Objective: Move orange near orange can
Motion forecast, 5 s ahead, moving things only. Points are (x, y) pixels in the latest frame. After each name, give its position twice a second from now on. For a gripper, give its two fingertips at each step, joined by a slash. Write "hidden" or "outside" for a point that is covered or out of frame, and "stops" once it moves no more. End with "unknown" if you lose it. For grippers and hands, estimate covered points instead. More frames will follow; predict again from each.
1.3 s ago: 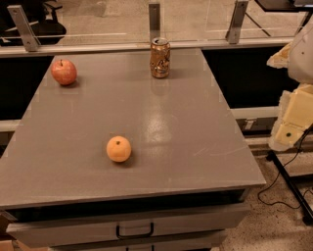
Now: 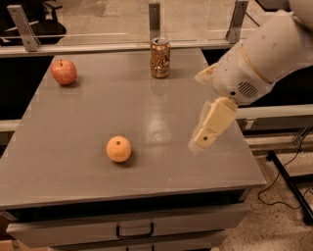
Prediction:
orange fruit: (119, 149) (119, 149) (119, 149) (119, 149) (119, 149) (119, 149) (123, 141) (137, 123) (147, 111) (157, 101) (181, 79)
robot gripper with cream fingers: (193, 149)/(196, 77) (169, 151)/(175, 83) (147, 159)/(154, 93) (134, 172)/(140, 108) (123, 178)/(129, 119) (112, 172)/(118, 129) (113, 156)/(119, 127) (126, 136)/(131, 112) (136, 123)/(142, 100) (146, 114)/(152, 91) (170, 91)/(176, 69)

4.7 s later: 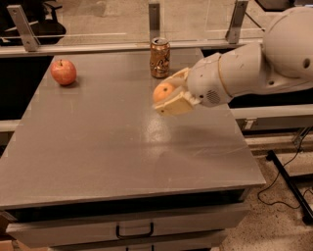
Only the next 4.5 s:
orange fruit: (165, 95) (186, 75) (201, 65) (196, 64) (190, 64) (182, 67) (177, 69) (174, 72) stops
robot gripper with cream fingers: (154, 107)/(160, 84) (175, 87)/(181, 66) (190, 75)/(197, 56) (186, 72)/(193, 55) (180, 72)/(188, 56) (173, 73)/(180, 59) (168, 76)/(175, 62) (164, 80)/(175, 60) (162, 89)/(182, 52) (171, 88)/(191, 48)

